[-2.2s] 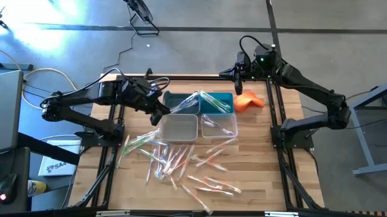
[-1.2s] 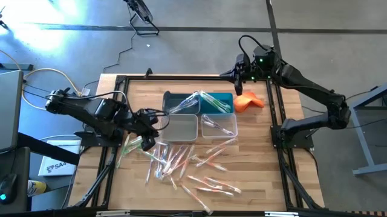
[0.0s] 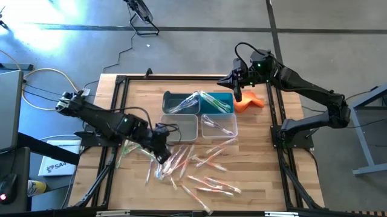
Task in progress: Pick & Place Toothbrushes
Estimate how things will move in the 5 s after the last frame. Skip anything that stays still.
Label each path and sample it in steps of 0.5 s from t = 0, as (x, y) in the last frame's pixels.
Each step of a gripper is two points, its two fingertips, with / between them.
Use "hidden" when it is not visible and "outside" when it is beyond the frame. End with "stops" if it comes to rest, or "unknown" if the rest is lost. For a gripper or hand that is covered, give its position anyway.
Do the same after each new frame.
robot's left gripper: (165, 151)/(166, 153) (149, 166)/(151, 167) (142, 162)/(144, 163) (138, 164)/(144, 166) (144, 169)/(151, 171) (145, 167)/(151, 168) (148, 169)/(154, 171) (147, 170)/(151, 171) (148, 170)/(149, 170) (144, 173)/(144, 173) (141, 167)/(142, 168)

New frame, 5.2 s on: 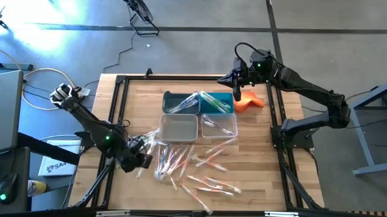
wrapped purple toothbrush: (146, 160) (153, 156) (160, 139) (169, 119) (177, 100) (181, 93) (185, 95) (189, 96) (192, 98) (192, 100) (192, 102)
robot's left gripper: (145, 163)/(146, 163) (153, 160)/(154, 160) (162, 142)/(162, 142) (177, 117)/(177, 117) (182, 97)/(182, 97) (183, 95)/(183, 95) (186, 96)/(186, 96) (194, 99)/(194, 99) (194, 100)/(194, 101) stops
robot's right gripper: (217, 82)/(218, 81) (218, 82)/(218, 82) (218, 82)/(218, 82) (217, 84)/(217, 84) (212, 81)/(212, 81) (203, 81)/(203, 79) (197, 89)/(198, 81) (197, 93)/(198, 85) (192, 101)/(192, 93) (189, 99)/(189, 92) (189, 96)/(189, 94)

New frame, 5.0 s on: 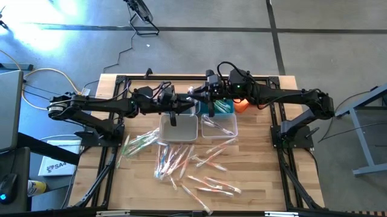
wrapped purple toothbrush: (192, 102) (192, 102) (192, 103) (194, 102) (200, 104) (205, 111) (210, 118) (214, 123) stops
robot's left gripper: (194, 102)/(195, 103) (194, 102)/(195, 104) (194, 100)/(195, 105) (194, 100)/(195, 108) (191, 100)/(191, 107) (185, 98)/(186, 106) stops
robot's right gripper: (189, 96)/(189, 94) (189, 95)/(189, 95) (189, 96)/(189, 95) (189, 98)/(189, 97) (202, 90)/(203, 90) (214, 99)/(215, 98) (212, 113)/(212, 112) (210, 126)/(210, 126) (212, 127)/(212, 126) (212, 129)/(210, 124) (212, 117)/(210, 112)

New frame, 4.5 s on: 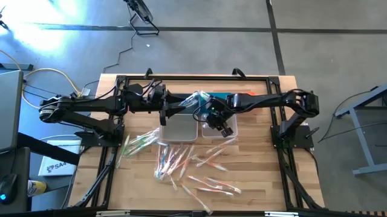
robot's left gripper: (185, 100)/(186, 107) (185, 100)/(186, 107) (185, 99)/(186, 107) (185, 100)/(186, 107) (185, 98)/(186, 105) (185, 100)/(186, 104) (185, 103)/(185, 104) (178, 111)/(178, 111) (168, 113)/(168, 113) (167, 117)/(167, 117) (166, 121)/(166, 121)
robot's right gripper: (212, 129)/(210, 124) (212, 117)/(210, 112) (213, 109)/(213, 105) (219, 105)/(219, 104) (220, 102)/(220, 101) (222, 94)/(222, 93) (222, 89)/(222, 88) (221, 92)/(221, 91) (215, 94)/(216, 93) (215, 104)/(215, 103) (219, 124)/(219, 124)

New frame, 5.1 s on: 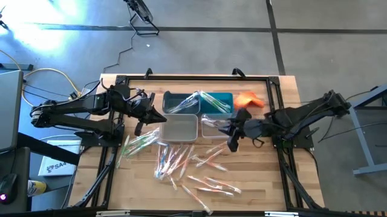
wrapped orange toothbrush: (211, 157) (211, 157) (211, 157) (211, 157) (211, 157) (211, 157) (211, 157) (211, 157) (211, 156) (207, 152) (199, 137)
robot's right gripper: (219, 129)/(219, 129) (221, 147)/(221, 147) (224, 163)/(224, 163) (222, 164)/(222, 163) (217, 166)/(219, 161) (216, 158)/(217, 153) (215, 158)/(216, 152) (217, 157)/(218, 152) (216, 156)/(216, 155) (214, 155)/(214, 154) (206, 141)/(206, 140)

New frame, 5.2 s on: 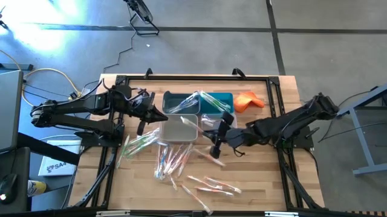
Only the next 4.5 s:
wrapped orange toothbrush: (196, 128) (194, 120) (192, 112) (192, 110) (192, 110) (192, 108) (192, 108) (192, 109) (193, 110) (192, 112)
robot's left gripper: (168, 119)/(168, 119) (173, 114)/(173, 116) (187, 107)/(185, 114) (189, 106)/(187, 113) (191, 103)/(190, 110) (194, 104)/(193, 111) (193, 108)/(193, 110) stops
robot's right gripper: (203, 132)/(203, 132) (197, 120)/(197, 119) (196, 118)/(197, 117) (196, 115)/(197, 114) (196, 115)/(196, 114) (196, 115)/(196, 114) (195, 112)/(196, 111) (194, 115)/(195, 113) (193, 118)/(196, 112) (203, 117)/(208, 105)

